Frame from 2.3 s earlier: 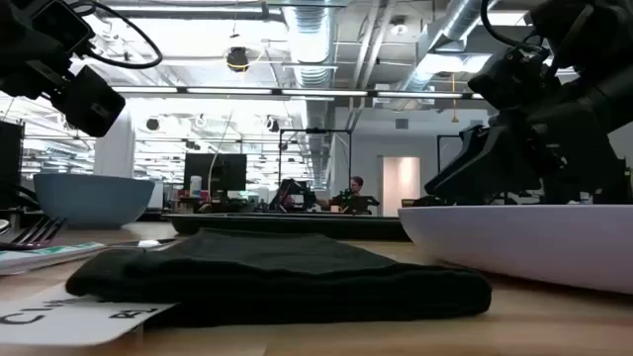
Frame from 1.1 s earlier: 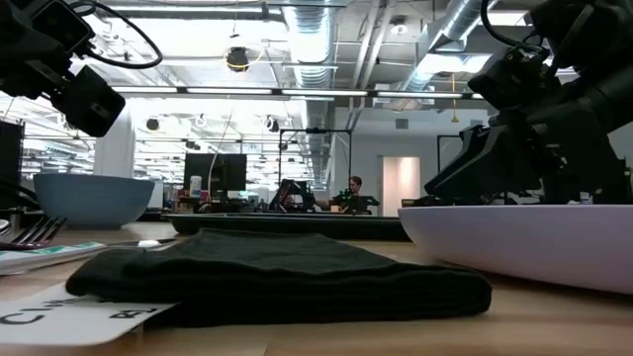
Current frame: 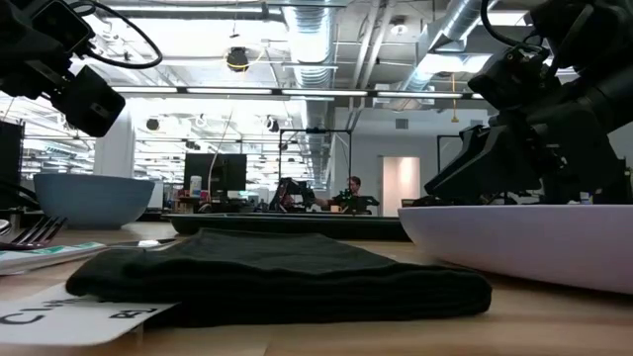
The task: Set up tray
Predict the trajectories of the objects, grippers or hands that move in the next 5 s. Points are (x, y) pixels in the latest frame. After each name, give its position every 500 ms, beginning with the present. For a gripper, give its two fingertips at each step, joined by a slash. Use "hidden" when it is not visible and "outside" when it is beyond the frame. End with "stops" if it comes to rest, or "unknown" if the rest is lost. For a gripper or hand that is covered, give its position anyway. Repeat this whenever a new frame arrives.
robot's left gripper: (100, 85)/(59, 53) (102, 80)/(60, 47) (149, 89)/(129, 67) (149, 68)/(131, 41) outside outside outside outside outside outside outside
robot's right gripper: (436, 194)/(428, 190) (390, 94)/(386, 96) outside (384, 49)/(393, 56) (379, 44)/(386, 53) (378, 34)/(383, 43) (379, 37)/(384, 45) stops

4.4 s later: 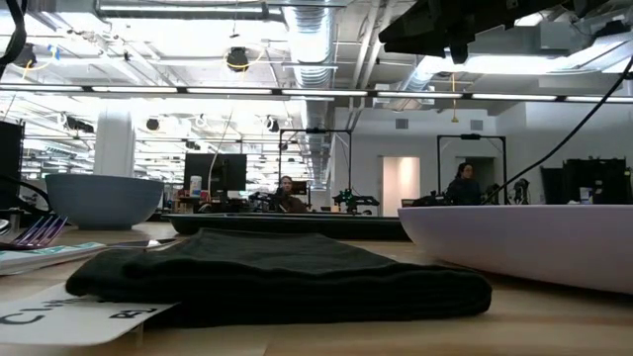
light blue mug: hidden hidden hidden hidden hidden hidden (126, 34) (215, 89) (232, 146) (232, 169) (237, 183)
robot's left gripper: outside outside outside outside outside outside (149, 23)/(149, 23) (236, 69)/(236, 69) (246, 134)/(246, 134) (255, 155)/(255, 155) (259, 167)/(259, 167)
robot's right gripper: (379, 41)/(384, 49) (379, 41)/(384, 49) (379, 40)/(383, 47) (379, 39)/(383, 47) (378, 38)/(382, 46) (378, 38)/(382, 46) (377, 34)/(380, 42) (379, 42)/(382, 50) (383, 55)/(386, 62) (387, 66)/(390, 72) (392, 76)/(395, 82)

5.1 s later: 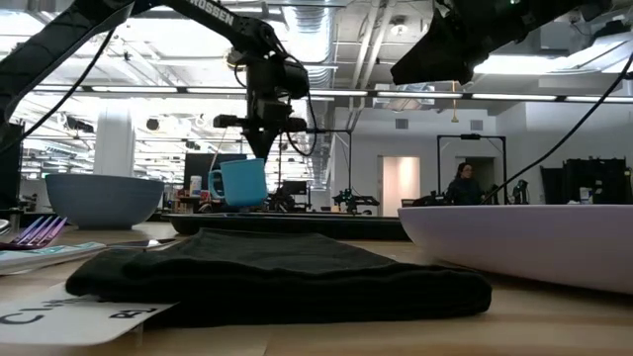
light blue mug: (240, 183) (241, 184) (243, 186) (237, 193) (240, 194) (241, 194) (241, 194) (245, 196) (247, 197) stops
robot's left gripper: (261, 167)/(261, 167) (260, 168)/(260, 168) (262, 169)/(262, 170) (257, 177)/(257, 177) (261, 177)/(260, 177) (260, 177)/(259, 177) (259, 177)/(258, 177) (263, 177)/(259, 177) (266, 176)/(256, 177) (258, 159)/(249, 161) (249, 75)/(247, 70)

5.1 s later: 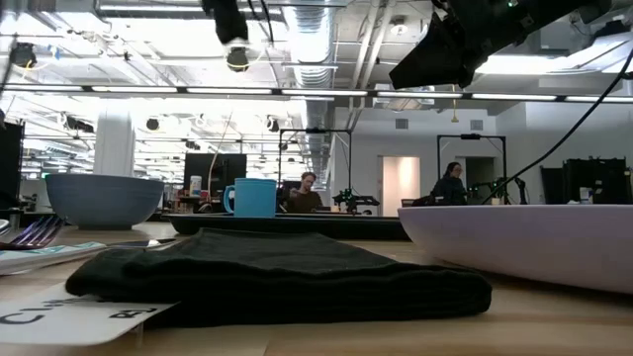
lavender plate: (584, 245) (584, 245) (584, 245) (584, 245) (584, 245) (584, 213) (585, 193) (574, 223) (477, 136) (321, 121) (297, 158)
robot's left gripper: (248, 37)/(245, 27) outside (195, 14)/(189, 1) (202, 42)/(197, 33) stops
robot's right gripper: (391, 80)/(394, 86) (444, 129)/(444, 136) (549, 188)/(544, 191) (572, 191)/(561, 193) (575, 188)/(566, 193) (590, 235)/(580, 233) (603, 249)/(594, 248) (585, 214)/(584, 214) (473, 164)/(473, 164) (371, 155)/(371, 155) (335, 186)/(335, 186)

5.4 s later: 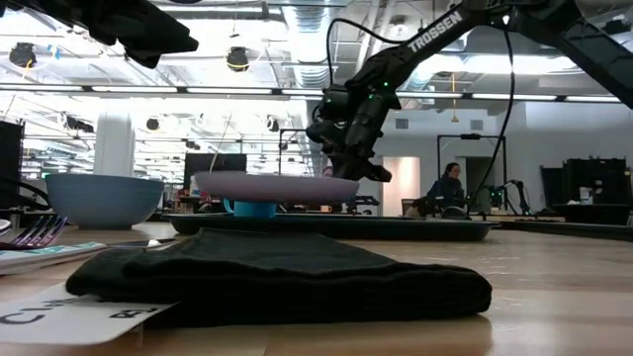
lavender plate: (277, 188) (286, 200) (288, 208) (286, 212) stops
robot's left gripper: (199, 43)/(192, 34) (199, 43)/(192, 34) (199, 43)/(192, 34) (198, 43)/(191, 33) (196, 51)/(188, 42) (171, 105)/(167, 101) (98, 143)/(94, 140) (106, 153)/(101, 154) (76, 161)/(62, 160) (81, 173)/(67, 176) (58, 201)/(43, 206)
robot's right gripper: (334, 196)/(334, 196) (343, 200)/(343, 200) (344, 201)/(344, 201) (341, 211)/(343, 211) (341, 203)/(350, 207) (355, 151)/(363, 154) (390, 61)/(390, 69) (440, 9)/(429, 26) (452, 4)/(435, 20) (456, 4)/(438, 20) (459, 9)/(440, 24)

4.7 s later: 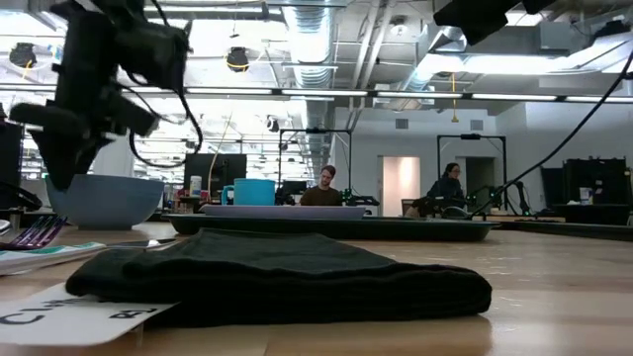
blue-gray bowl: (104, 201) (105, 201) (98, 199) (130, 149) (228, 143) (262, 162) (285, 178) (276, 190) (270, 197) stops
robot's left gripper: (73, 188)/(60, 193) (61, 199)/(47, 204) (81, 191)/(81, 192) (122, 140)/(122, 140) (210, 138)/(210, 138) (255, 163)/(255, 163) (257, 172)/(257, 172) (246, 183)/(246, 183) (245, 187)/(240, 187) (240, 178)/(227, 179) (278, 74)/(274, 71)
robot's right gripper: (456, 5)/(439, 21) (459, 11)/(441, 26) (459, 11)/(442, 26) (460, 11)/(442, 26) (460, 11)/(442, 26) (473, 29)/(455, 43) (496, 13)/(473, 29) (496, 12)/(472, 29) (496, 12)/(473, 29) (496, 12)/(472, 29) (476, 18)/(459, 35)

